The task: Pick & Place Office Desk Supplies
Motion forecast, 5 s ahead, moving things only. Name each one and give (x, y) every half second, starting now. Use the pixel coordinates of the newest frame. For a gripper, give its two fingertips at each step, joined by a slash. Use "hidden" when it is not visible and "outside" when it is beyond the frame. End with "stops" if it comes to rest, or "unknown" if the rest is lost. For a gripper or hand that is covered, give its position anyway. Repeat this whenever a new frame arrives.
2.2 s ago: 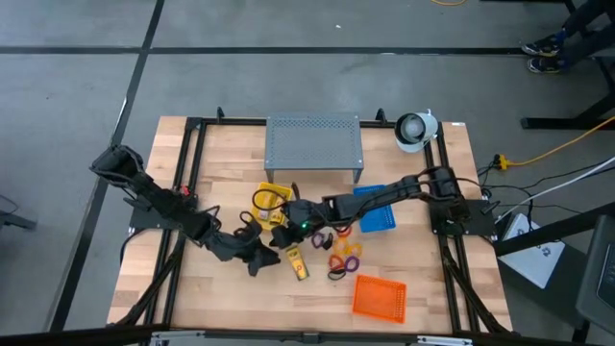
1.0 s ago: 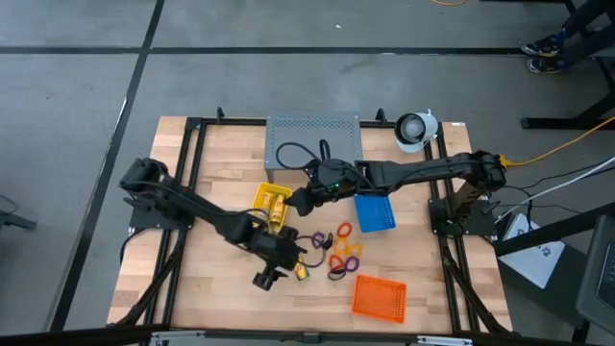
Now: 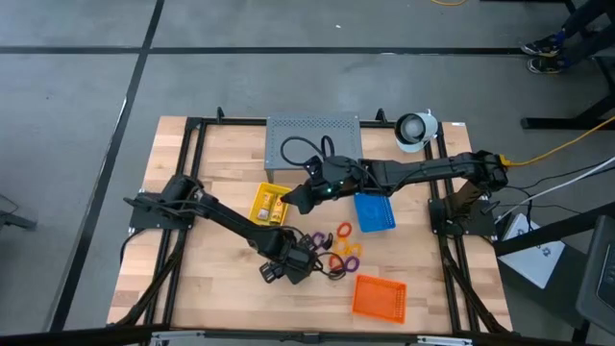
robot's left gripper: (303, 263)/(290, 272) (301, 262)/(292, 269) (301, 260)/(296, 265) (287, 251)/(283, 256) (281, 249)/(278, 254) (285, 239)/(283, 244) (290, 195)/(291, 200) (279, 194)/(284, 196) (272, 201)/(277, 202) (269, 201)/(280, 204) (305, 220)/(308, 232)
robot's right gripper: (281, 199)/(285, 196) (280, 199)/(284, 196) (279, 198)/(283, 195) (275, 190)/(278, 187) (279, 171)/(281, 166) (316, 145)/(317, 139) (319, 145)/(321, 139) (319, 158)/(319, 151) (322, 166)/(320, 158) (322, 166)/(320, 158) (323, 161)/(320, 153)

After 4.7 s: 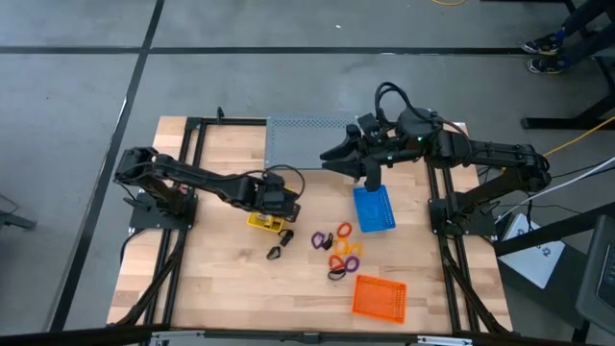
black binder clip: (274, 253) hidden hidden hidden (328, 242) (346, 241) (359, 232) (363, 219) (366, 206) hidden hidden
robot's left gripper: (278, 199)/(290, 203) (280, 237)/(280, 250) (278, 255)/(278, 267) (276, 257)/(277, 265) (304, 261)/(304, 261) (348, 245)/(348, 245) (348, 242)/(348, 242) (360, 214)/(360, 214) (368, 206)/(368, 206) (384, 205)/(384, 205) (372, 210)/(372, 210)
robot's right gripper: (322, 165)/(320, 157) (323, 161)/(320, 153) (323, 161)/(320, 154) (323, 167)/(320, 160) (342, 163)/(334, 155) (366, 168)/(356, 159) (373, 179)/(362, 171) (365, 173)/(356, 163) (363, 170)/(355, 160) (360, 166)/(353, 157) (359, 166)/(352, 157)

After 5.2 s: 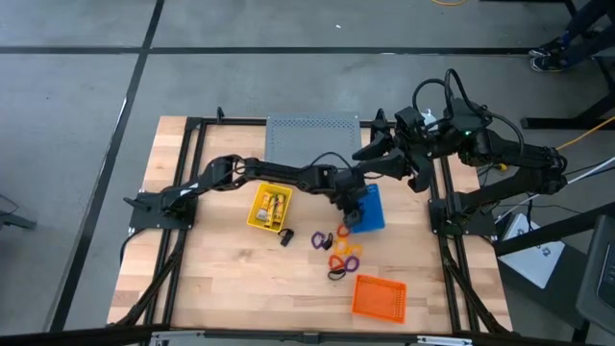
blue plastic basket: (364, 209) (353, 211) (346, 221) (351, 227) (359, 232) (360, 234) (355, 231) (356, 218) (361, 215) stops
red-orange hair tie: (344, 230) (341, 231) hidden hidden (331, 233) stops
robot's left gripper: (363, 215)/(363, 215) (348, 227)/(348, 227) (333, 238)/(333, 238) (341, 216)/(341, 216) (354, 225)/(354, 225) (363, 232)/(363, 232) (360, 233)/(360, 233) (363, 205)/(363, 205) (369, 215)/(370, 216) (370, 223)/(372, 228) (358, 222)/(361, 230)
robot's right gripper: (359, 166)/(352, 157) (361, 173)/(353, 164) (362, 178)/(354, 169) (363, 180)/(355, 171) (363, 180)/(355, 171) (362, 180)/(354, 171) (359, 184)/(351, 175) (358, 185)/(351, 176) (359, 189)/(351, 180) stops

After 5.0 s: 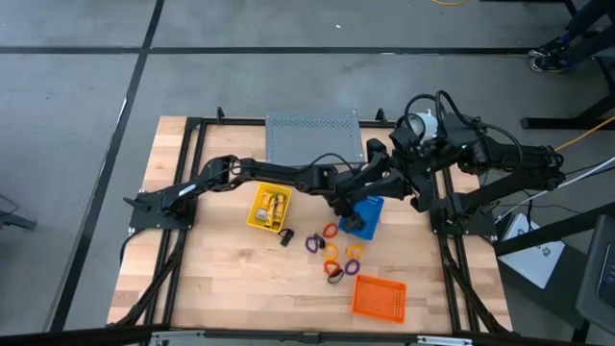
robot's left gripper: (358, 222)/(361, 230) (355, 232)/(356, 240) (300, 243)/(298, 255) (322, 237)/(321, 246) (324, 235)/(323, 242) (325, 237)/(323, 244) (330, 240)/(329, 248) (327, 238)/(326, 245) (321, 242)/(319, 249) (321, 239)/(319, 246) (322, 246)/(321, 250)
robot's right gripper: (360, 192)/(352, 183) (360, 192)/(352, 183) (361, 194)/(353, 184) (352, 196)/(344, 186) (349, 201)/(342, 192) (391, 202)/(378, 192) (480, 202)/(465, 187) (483, 209)/(468, 196) (480, 210)/(467, 198) (476, 206)/(464, 194) (475, 205)/(463, 193)

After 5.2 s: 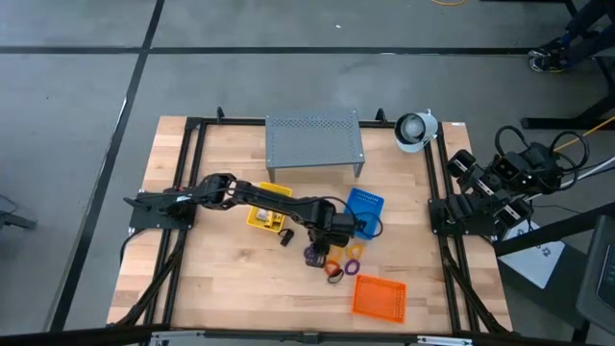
robot's left gripper: (326, 247)/(324, 253) (325, 244)/(323, 252) (324, 247)/(324, 247) (355, 231)/(355, 231) (372, 203)/(372, 203) (364, 206)/(365, 214) (363, 217)/(363, 227) (356, 258)/(357, 270) (358, 258)/(361, 268) (350, 265)/(354, 274) (339, 282)/(343, 291)
robot's right gripper: (476, 205)/(462, 193) (476, 204)/(463, 193) (476, 205)/(463, 193) (473, 206)/(461, 194) (471, 207)/(459, 195) (469, 208)/(458, 195) (468, 208)/(457, 196) (474, 218)/(461, 207) (447, 221)/(438, 210) (417, 237)/(408, 228) (410, 234)/(401, 225)

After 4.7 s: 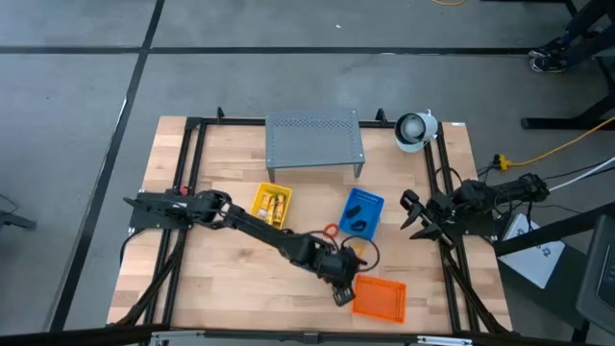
robot's left gripper: (346, 280)/(349, 289) (336, 280)/(341, 289) (339, 285)/(343, 293) (354, 286)/(354, 286) (366, 245)/(366, 245) (364, 219)/(365, 219) (361, 213)/(366, 222) (364, 220)/(367, 230) (352, 240)/(357, 248) (294, 232)/(299, 238) (286, 239)/(288, 247)
robot's right gripper: (410, 237)/(402, 228) (410, 234)/(401, 225) (409, 234)/(401, 225) (409, 233)/(401, 224) (408, 231)/(400, 222) (404, 223)/(397, 214) (402, 220)/(395, 212) (401, 221)/(395, 212) (403, 226)/(396, 217) (400, 222)/(394, 213) (400, 221)/(393, 212)

